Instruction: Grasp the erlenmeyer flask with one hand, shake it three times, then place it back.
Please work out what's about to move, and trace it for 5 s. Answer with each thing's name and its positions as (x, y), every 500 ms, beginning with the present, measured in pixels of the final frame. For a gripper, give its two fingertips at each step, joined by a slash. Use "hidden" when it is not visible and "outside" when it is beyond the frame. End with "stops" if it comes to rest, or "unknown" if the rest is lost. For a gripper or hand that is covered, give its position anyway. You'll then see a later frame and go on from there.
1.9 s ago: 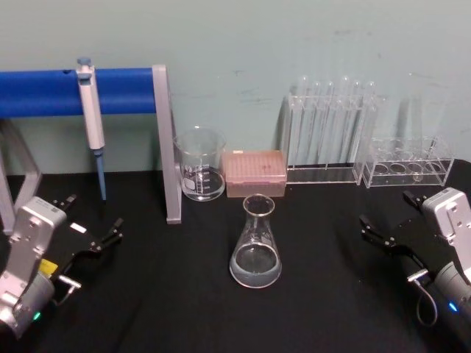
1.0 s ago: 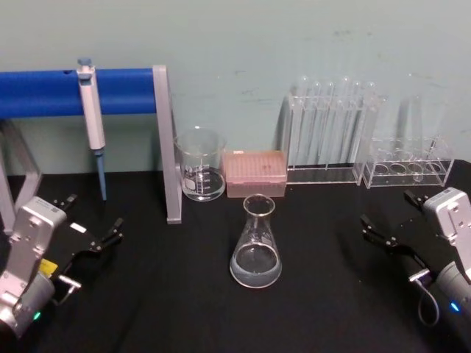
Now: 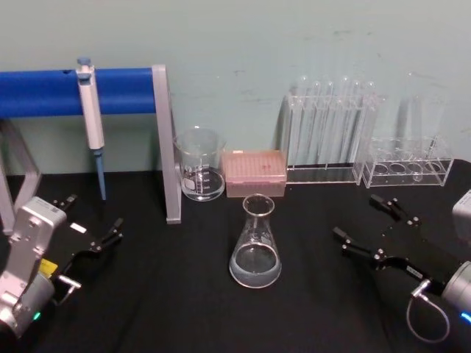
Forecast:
robot's right gripper: (337, 231)/(373, 199) (309, 236)/(340, 201) (279, 232)/(307, 199) (262, 226)/(288, 195) (250, 224)/(276, 193) (242, 225)/(267, 193) (241, 225)/(266, 193) (241, 225)/(266, 194) (243, 222)/(263, 196) (247, 216)/(259, 202) (247, 216)/(259, 202)

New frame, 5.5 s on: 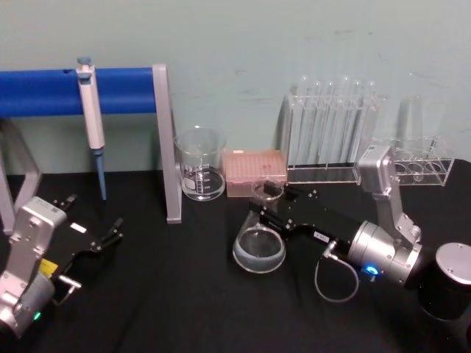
glass erlenmeyer flask: (261, 231) (270, 204) (280, 201) (287, 202) (284, 205) (273, 212) (261, 220) (248, 228) (295, 200) (344, 179) (357, 175)
robot's right gripper: (253, 201)/(265, 187) (264, 171)/(279, 159) (274, 166)/(291, 154) (283, 168)/(301, 157) (280, 171)/(299, 159) (252, 188)/(268, 172) (221, 222)/(233, 200) (231, 209)/(245, 189) (286, 162)/(306, 150) (350, 141)/(372, 134) (361, 140)/(383, 133)

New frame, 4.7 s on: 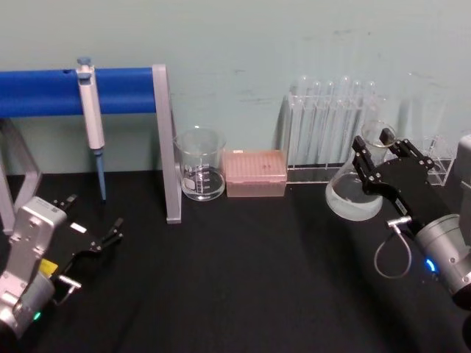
glass erlenmeyer flask: (361, 175) (355, 176) (303, 187) (258, 210) (241, 221) (252, 209) (294, 185) (338, 171) (350, 169) (313, 180) (273, 197)
robot's right gripper: (360, 140)/(383, 133) (353, 141)/(375, 134) (299, 154)/(319, 142) (248, 180)/(264, 163) (232, 193)/(247, 174) (244, 181)/(260, 163) (293, 150)/(313, 138) (341, 136)/(363, 126) (355, 134)/(377, 126) (308, 148)/(328, 137) (264, 166)/(280, 151)

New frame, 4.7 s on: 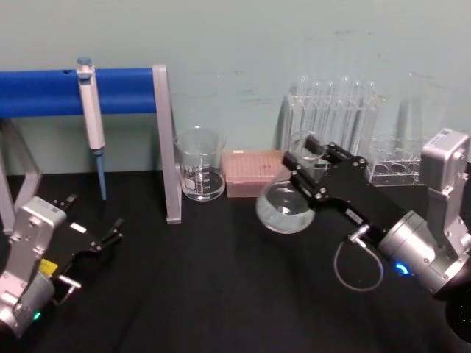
glass erlenmeyer flask: (291, 187) (261, 203) (259, 205) (258, 204) (259, 204) (259, 208) (259, 216) (257, 227) (254, 235) (253, 242) (253, 248)
robot's right gripper: (286, 155)/(305, 142) (256, 172)/(273, 156) (253, 177)/(269, 160) (254, 173)/(269, 156) (254, 173)/(269, 157) (253, 179)/(267, 164) (251, 188)/(264, 173) (247, 198)/(260, 183) (244, 210)/(255, 194) (242, 215)/(253, 199) (243, 222)/(253, 206)

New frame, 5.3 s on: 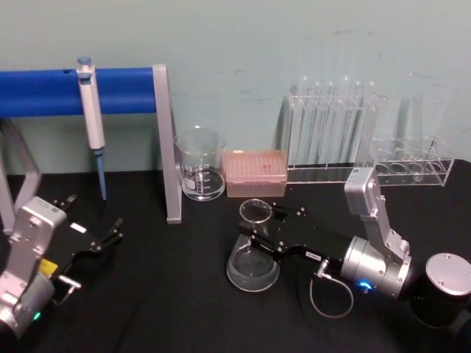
robot's right gripper: (242, 223)/(253, 208) (243, 223)/(254, 208) (244, 223)/(255, 208) (244, 223)/(255, 208) (239, 231)/(259, 203) (238, 234)/(262, 200) (238, 234)/(262, 199) (256, 242)/(280, 208) (307, 223)/(338, 195) (319, 194)/(357, 173) (316, 204)/(353, 185)

